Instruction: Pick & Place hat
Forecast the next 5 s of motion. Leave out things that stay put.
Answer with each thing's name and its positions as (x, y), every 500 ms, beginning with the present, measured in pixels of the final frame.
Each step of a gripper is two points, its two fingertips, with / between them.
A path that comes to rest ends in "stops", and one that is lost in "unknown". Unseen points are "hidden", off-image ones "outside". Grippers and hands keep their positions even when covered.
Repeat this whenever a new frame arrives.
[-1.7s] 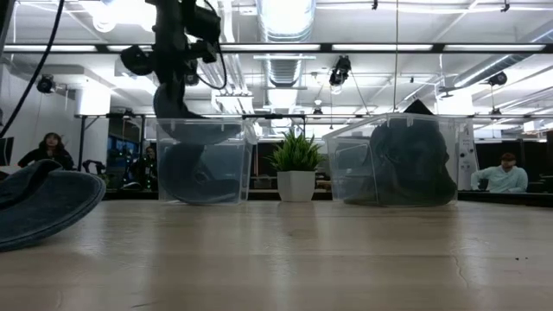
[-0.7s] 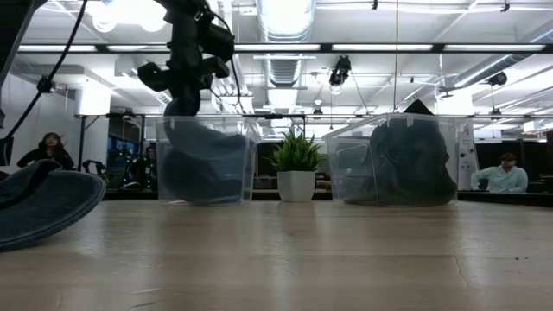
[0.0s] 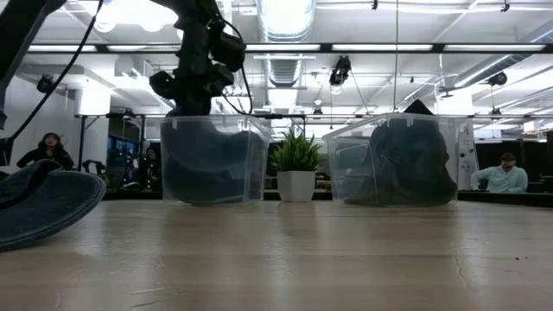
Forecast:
robot's left gripper: (185, 120)/(186, 120) (191, 119)/(200, 116) (190, 88)/(200, 82) (176, 28)/(185, 15) outside (159, 20)/outside (135, 80)/(119, 64) (127, 125)/(105, 112) (95, 152)/(67, 138) (66, 184)/(33, 171) (77, 184)/(51, 172)

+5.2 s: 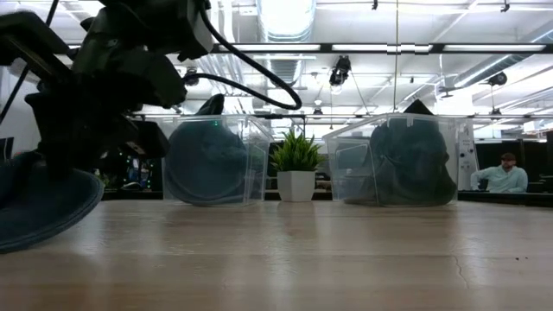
blue denim cap: (29, 204) (48, 194) (60, 86) (96, 33) (124, 1) (132, 0) (117, 0) (118, 0) (121, 0) (162, 0) hidden
robot's left gripper: (64, 179)/(56, 175) (84, 143)/(83, 143) (134, 49)/(133, 48) outside outside outside outside outside outside outside outside

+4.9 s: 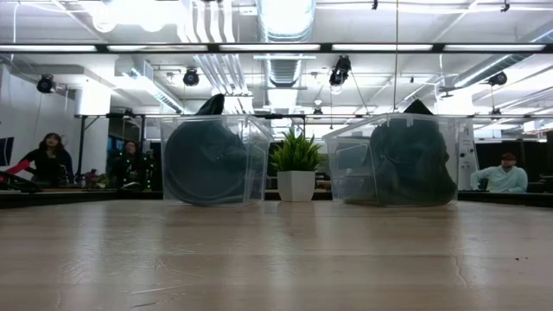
blue denim cap: hidden hidden hidden hidden hidden hidden hidden hidden hidden (235, 21) (227, 61)
robot's left gripper: outside outside outside outside outside outside outside outside outside (203, 6)/(203, 6) (193, 55)/(193, 55)

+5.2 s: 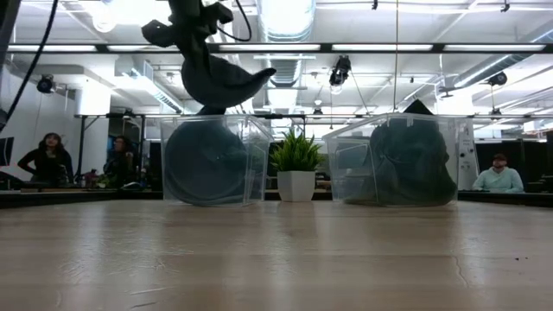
blue denim cap: (223, 81) (226, 106) (221, 123) (218, 129) stops
robot's left gripper: (195, 68)/(196, 68) (203, 96)/(203, 96) (194, 115)/(194, 115) (191, 116)/(193, 115) (185, 112)/(197, 111) (187, 75)/(201, 70) (208, 22)/(209, 21) outside outside outside outside

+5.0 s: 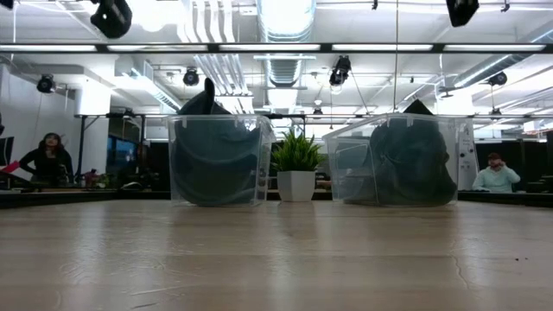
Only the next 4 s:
robot's left gripper: outside outside (113, 9)/(113, 9) (109, 36)/(109, 36) (108, 50)/(108, 50) stops
robot's right gripper: outside (432, 9)/(432, 9) (444, 40)/(444, 40) (446, 63)/(446, 63) (445, 67)/(445, 67) (444, 72)/(444, 72) stops

